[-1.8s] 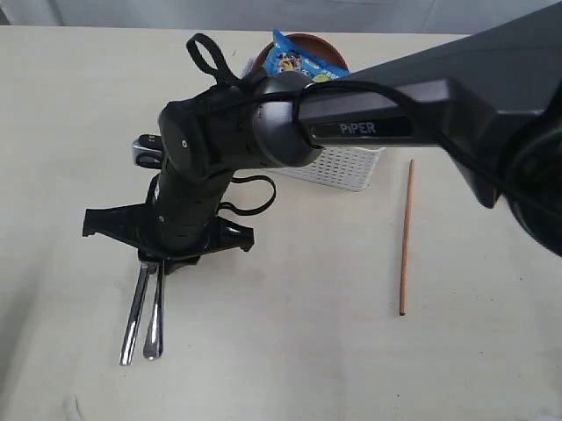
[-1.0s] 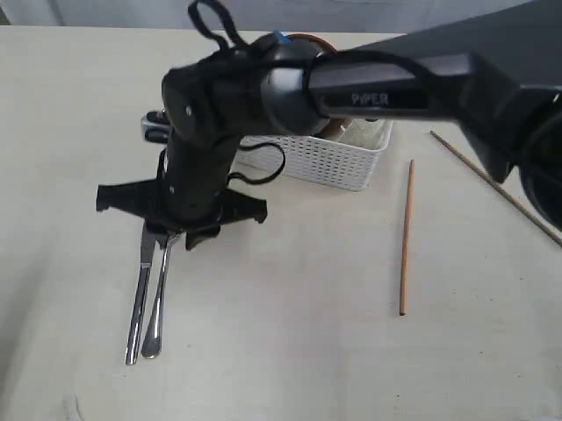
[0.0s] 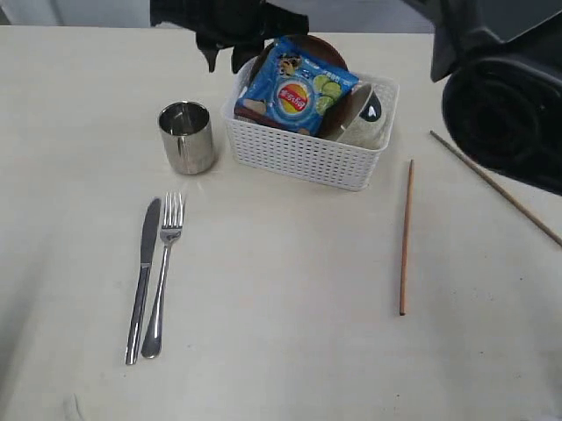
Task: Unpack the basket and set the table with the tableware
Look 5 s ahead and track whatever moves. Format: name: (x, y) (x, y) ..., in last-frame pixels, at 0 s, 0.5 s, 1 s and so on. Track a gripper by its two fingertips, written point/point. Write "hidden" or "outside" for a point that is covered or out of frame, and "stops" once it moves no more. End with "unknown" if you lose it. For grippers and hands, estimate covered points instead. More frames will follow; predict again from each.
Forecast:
blue chip bag: (297, 88) (297, 88) (297, 88) (297, 90) (300, 95) (307, 88) (332, 45) (420, 34) (549, 163) (522, 185) (529, 198)
robot's right gripper: (212, 63)/(236, 65) (301, 29)/(326, 27) (305, 80)/(340, 64) (308, 77)/(338, 53) (295, 92)/(320, 73) (307, 86)/(308, 86) (344, 18)/(345, 18) outside outside (538, 175)/(545, 175) (499, 106)/(543, 110)

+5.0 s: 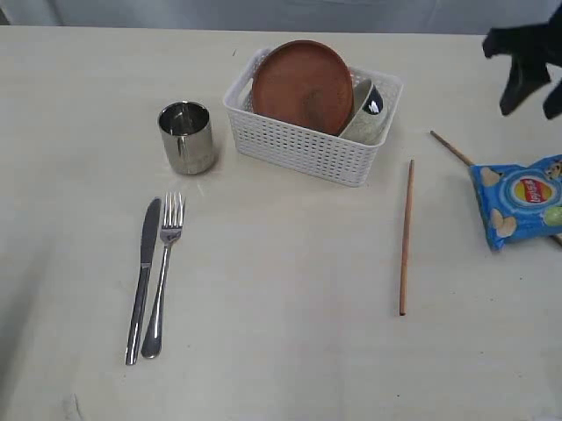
white plastic basket: (313, 118) (313, 118) (313, 118) (313, 118) (303, 125) (298, 122) stops
white ceramic bowl: (360, 116) (360, 116) (360, 116) (360, 116) (344, 118) (338, 76) (314, 116) (291, 157) (286, 240) (273, 253) (260, 267)
brown round plate: (302, 89) (302, 89) (302, 89) (302, 89) (284, 103) (269, 92) (274, 98) (278, 103) (282, 107) stops
brown wooden spoon: hidden hidden hidden hidden (287, 137) (270, 125) hidden hidden hidden hidden hidden
robot's right gripper: (499, 106)/(543, 110) (357, 67)/(399, 69) (339, 95)/(377, 95) (354, 108)/(388, 106) (371, 117)/(375, 116) (376, 66)/(381, 66) outside (351, 23)/(356, 24) (337, 236)/(342, 237) (304, 282)/(308, 281) (295, 269)/(300, 269)

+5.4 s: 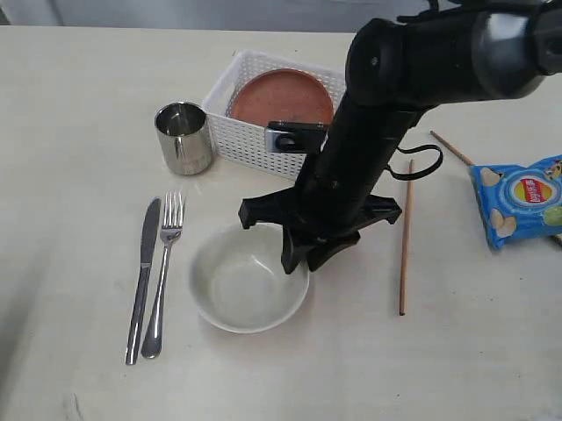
white plastic basket: (294, 120) (295, 121) (314, 123) (378, 122) (397, 120) (396, 121) (393, 122) (393, 122) (393, 122) (393, 122) (398, 112)
brown round plate: (282, 107) (283, 107) (303, 109) (361, 108) (378, 107) (377, 107) (374, 108) (379, 87) (391, 27) (355, 127) (352, 144)
wooden chopstick: (407, 237) (407, 237) (406, 237) (416, 239) (422, 241) stops
robot's right gripper: (285, 266)/(310, 264) (295, 77)/(331, 79) (358, 97)/(388, 103) (440, 89)/(470, 97) (413, 81)/(438, 82) (402, 107)/(424, 106) (401, 113)/(412, 113) (414, 72)/(422, 72) outside (400, 97)/(409, 102) (384, 185)/(392, 191)

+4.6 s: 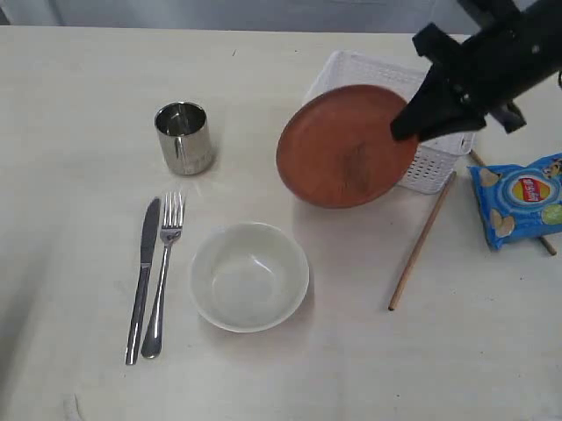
white plastic basket: (393, 122) (399, 110) (405, 98) (407, 92) stops
brown round plate: (348, 146) (353, 144) (359, 141) (312, 151) (274, 163) (269, 170) stops
robot's right gripper: (393, 130)/(402, 136) (386, 181)/(394, 186) (395, 162)/(403, 167) (334, 167)/(342, 172) (307, 167)/(315, 172) (307, 165)/(316, 171) (285, 148)/(306, 158) (284, 234)/(313, 227) (293, 242)/(323, 232) (399, 54)/(432, 51) (397, 89)/(419, 83)

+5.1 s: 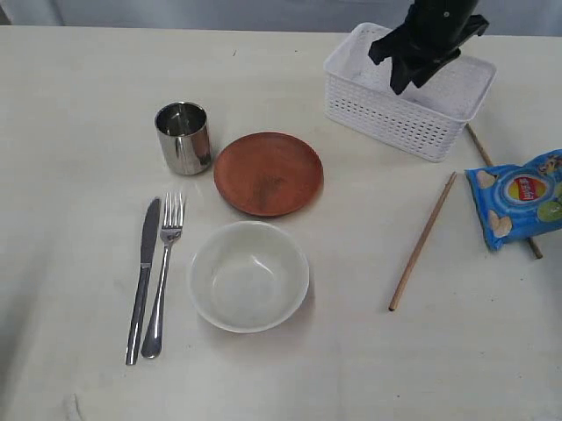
robot's right gripper: (392, 92)/(413, 85) (382, 131)/(404, 121) (408, 125)/(408, 125) (385, 109)/(385, 109) (366, 126)/(384, 119) (396, 126)/(399, 125) (400, 107)/(400, 107) (374, 100)/(383, 97) (375, 112)/(397, 99) (377, 126)/(393, 116) (389, 116)/(392, 114)

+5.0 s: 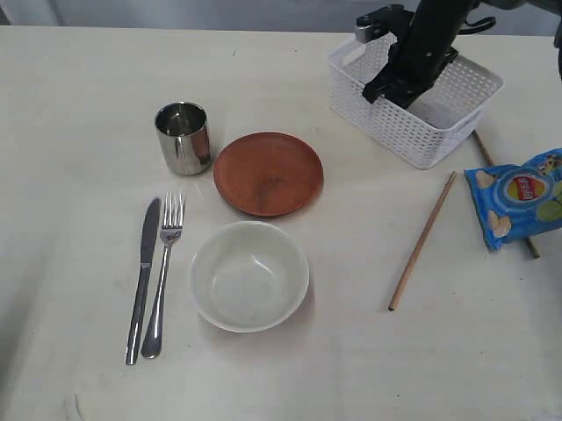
blue chip bag: (523, 196) (523, 196) (523, 196) (523, 196) (523, 196) (523, 196) (523, 196) (523, 196) (526, 196) (530, 194) (535, 192)
white plastic basket: (414, 95) (414, 95) (414, 95) (414, 95) (414, 95) (414, 95) (414, 95) (414, 95) (407, 91) (395, 85) (384, 80)
brown wooden spoon: hidden (415, 73) (404, 66) (374, 90) (313, 160) (253, 231) (229, 259) stops
wooden chopstick: (422, 241) (422, 241) (422, 241) (422, 241) (422, 241) (422, 241) (422, 241) (422, 241) (424, 245) (426, 252) (429, 259)
robot's right gripper: (389, 116)/(392, 114) (403, 70)/(407, 68) (401, 19)/(406, 17) (299, 165)/(305, 162) (210, 237)/(215, 232) (207, 251)/(224, 233) (309, 206)/(341, 192) (431, 244)/(468, 243) (412, 246)/(447, 250) (403, 251)/(437, 257) (424, 262)/(429, 263)

